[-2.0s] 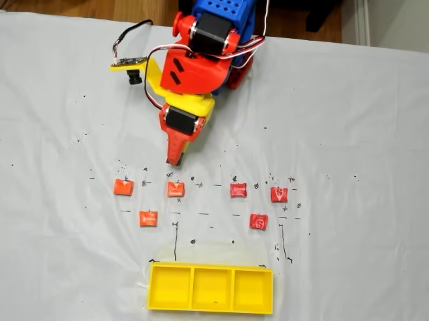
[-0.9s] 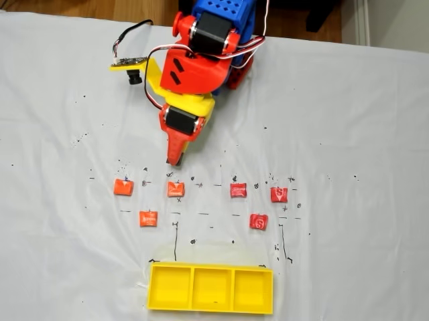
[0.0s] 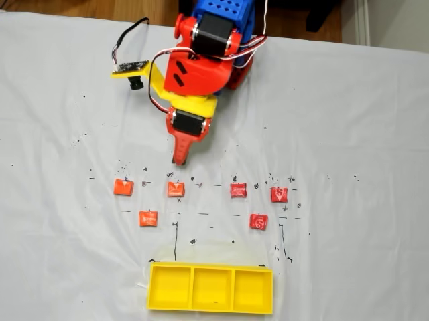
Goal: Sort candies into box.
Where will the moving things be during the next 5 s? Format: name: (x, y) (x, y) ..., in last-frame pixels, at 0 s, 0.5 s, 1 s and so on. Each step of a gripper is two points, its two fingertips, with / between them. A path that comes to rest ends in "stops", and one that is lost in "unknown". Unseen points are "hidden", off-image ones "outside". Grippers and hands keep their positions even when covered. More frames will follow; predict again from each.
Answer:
gripper: (192, 163)/(192, 163) (195, 149)/(195, 149) (222, 158)/(222, 158) (285, 180)/(285, 180) (314, 178)/(314, 178) (312, 190)/(288, 199) (311, 196)/(263, 211) (314, 198)/(263, 213) (313, 204)/(268, 218) (310, 209)/(297, 213) (305, 248)/(290, 251)

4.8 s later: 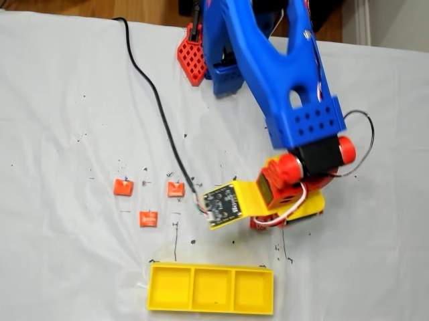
red wrapped candy: hidden (269, 282) hidden hidden hidden hidden (255, 290) stops
gripper: (307, 224)/(293, 228) (300, 284)/(284, 286) (291, 300)/(275, 301) (280, 311)/(264, 311) (279, 311)/(236, 312) (281, 300)/(254, 301) (285, 260)/(285, 260) (281, 232)/(247, 238) (285, 232)/(247, 241) (283, 236)/(246, 245) (290, 247)/(269, 253)

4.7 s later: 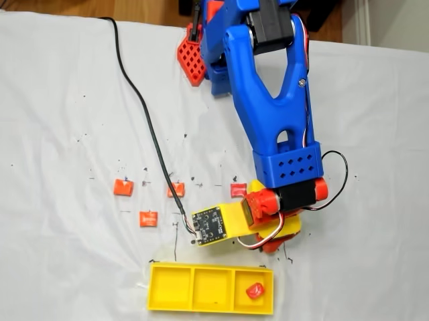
gripper: (289, 244)/(253, 253) (290, 247)/(278, 250) (278, 244)/(265, 247) (246, 285)/(231, 286) (233, 301)/(220, 301) (240, 316)/(214, 316) (240, 314)/(192, 314) (244, 282)/(244, 282) (254, 212)/(225, 218) (255, 194)/(205, 207) (263, 201)/(212, 215)

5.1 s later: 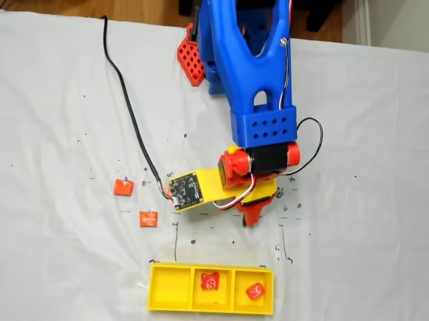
gripper: (264, 204)/(214, 218) (262, 205)/(247, 210) (259, 213)/(246, 215) (226, 253)/(211, 253) (190, 293)/(175, 292) (186, 306)/(172, 306) (193, 306)/(140, 306) (195, 289)/(193, 289) (194, 217)/(194, 217) (192, 204)/(149, 214) (189, 198)/(145, 211)

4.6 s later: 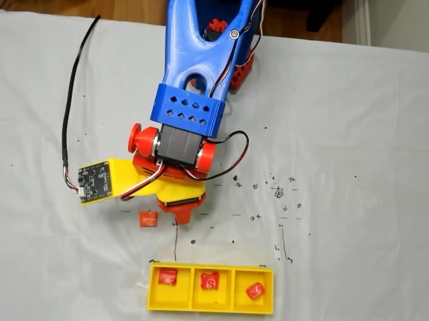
orange wrapped candy: hidden hidden hidden hidden hidden hidden (253, 282) (253, 292) hidden (241, 298) (241, 298)
gripper: (192, 204)/(148, 215) (186, 197)/(143, 209) (192, 200)/(153, 211) (192, 212)/(179, 216) (193, 207)/(180, 210) (232, 235)/(217, 236) (281, 291)/(265, 292) (284, 316)/(269, 317) (282, 311)/(263, 315) (281, 308)/(252, 314) (261, 283)/(261, 283)

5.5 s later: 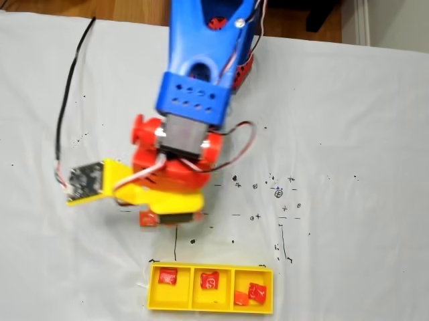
gripper: (188, 240)/(188, 240) (164, 225)/(124, 232) (158, 233)/(116, 241) (164, 243)/(123, 251) (166, 243)/(155, 245) (163, 250)/(150, 252) (207, 277)/(193, 277) (241, 298)/(227, 299) (242, 312)/(229, 314) (242, 309)/(212, 314) (242, 307)/(205, 313)

